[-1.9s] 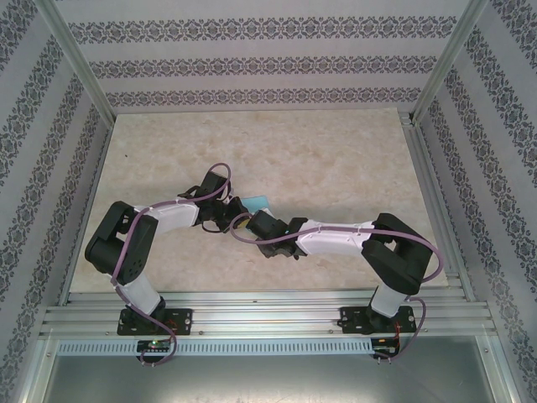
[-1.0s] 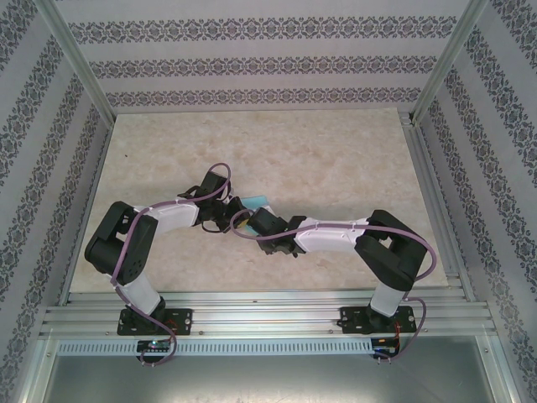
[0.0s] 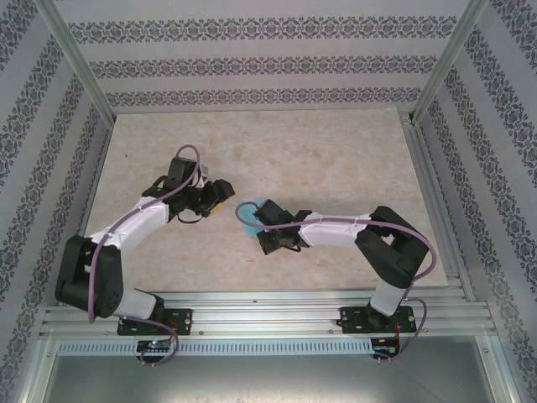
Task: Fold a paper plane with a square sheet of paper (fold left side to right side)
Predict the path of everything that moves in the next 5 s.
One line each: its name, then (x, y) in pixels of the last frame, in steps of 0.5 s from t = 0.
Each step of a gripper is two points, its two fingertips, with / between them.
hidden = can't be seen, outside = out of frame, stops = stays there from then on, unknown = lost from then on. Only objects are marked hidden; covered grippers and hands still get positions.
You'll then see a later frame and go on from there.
robot's left gripper: (222, 206)/(234, 196) (233, 225)/(236, 222) (246, 223)/(250, 220) stops
robot's right gripper: (266, 241)/(266, 241) (264, 236)/(264, 236) (261, 234)/(261, 234) (259, 234)/(263, 233) (255, 230)/(261, 228) (257, 227)/(258, 227) (258, 227)/(261, 227) stops

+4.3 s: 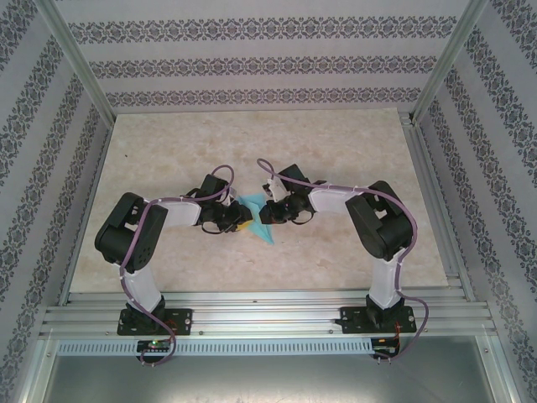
light blue paper: (256, 215) (257, 215) (257, 215) (258, 215) (257, 216) (254, 215) (249, 218) (246, 219) stops
robot's left gripper: (248, 225)/(252, 221) (247, 225)/(252, 221) (246, 224)/(254, 217) (246, 224)/(255, 217) (246, 224)/(256, 217) (245, 224)/(254, 217) (241, 228)/(247, 224) (229, 229)/(239, 222) (229, 226)/(239, 219) (219, 227)/(231, 219) (221, 230)/(233, 222)

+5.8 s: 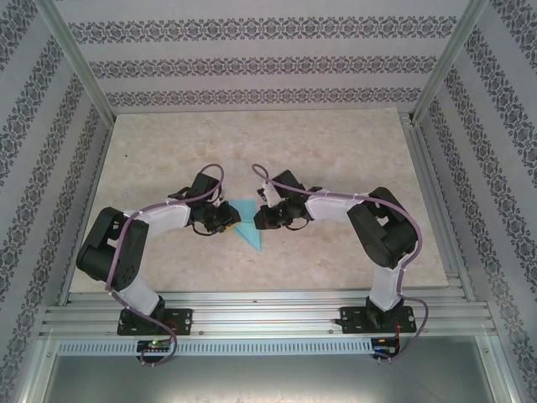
robot's left gripper: (236, 225)/(240, 222) (237, 224)/(237, 223) (237, 223)/(237, 223) (238, 220)/(238, 220) (238, 218)/(239, 217) (238, 218)/(239, 217) (238, 218)/(239, 217) (238, 218)/(239, 217) (238, 218)/(239, 218) (222, 209)/(236, 200) (228, 212)/(231, 210)
robot's right gripper: (255, 227)/(255, 227) (257, 222)/(260, 221) (251, 233)/(252, 233) (253, 233)/(259, 232) (246, 243)/(255, 238) (251, 243)/(259, 239) (252, 243)/(259, 239) (252, 242)/(257, 239) (253, 241)/(253, 241) stops

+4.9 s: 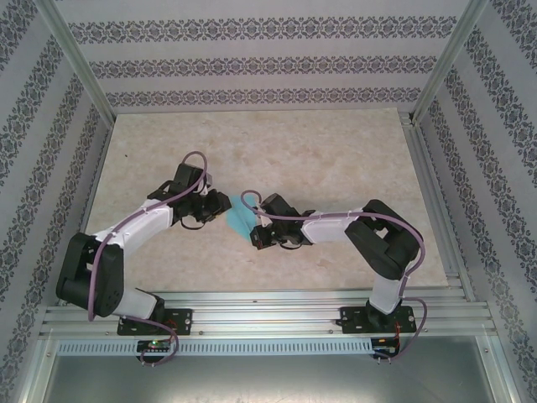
robot's left gripper: (225, 211)/(230, 207) (238, 219)/(240, 217) (244, 221)/(246, 219) (244, 221)/(246, 219) (243, 221)/(246, 218) (241, 217)/(242, 216) (240, 223)/(240, 222) stops
robot's right gripper: (253, 241)/(253, 241) (253, 241)/(253, 241) (251, 239)/(255, 238) (249, 229)/(255, 230) (251, 226)/(251, 226) stops

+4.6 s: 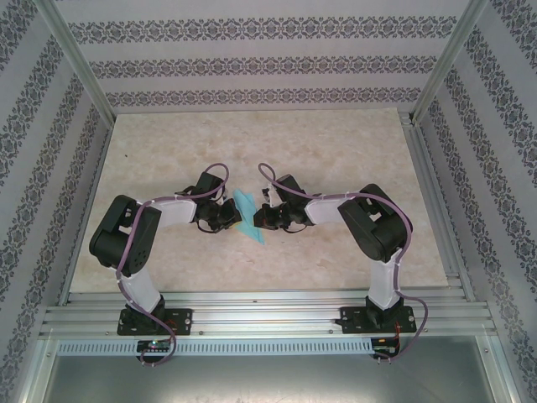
robot's left gripper: (240, 223)/(240, 222) (240, 223)/(240, 222) (241, 222)/(241, 222) (241, 222)/(241, 222) (241, 222)/(241, 222) (241, 222)/(241, 222) (241, 222)/(241, 222) (241, 222)/(241, 222) (241, 222)/(242, 222) (239, 223)/(241, 222) (244, 210)/(245, 210)

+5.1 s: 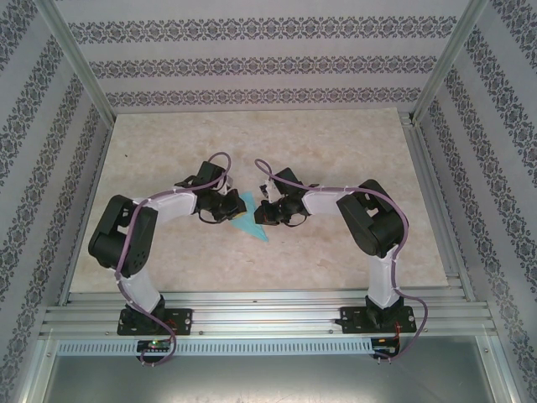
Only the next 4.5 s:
robot's right gripper: (255, 223)/(256, 223) (255, 223)/(256, 223) (257, 220)/(261, 221) (254, 224)/(257, 224) (255, 234)/(259, 234) (257, 236)/(260, 237) (264, 244)/(267, 244) (267, 244)/(271, 245) (258, 237)/(261, 237) (260, 237)/(262, 238)

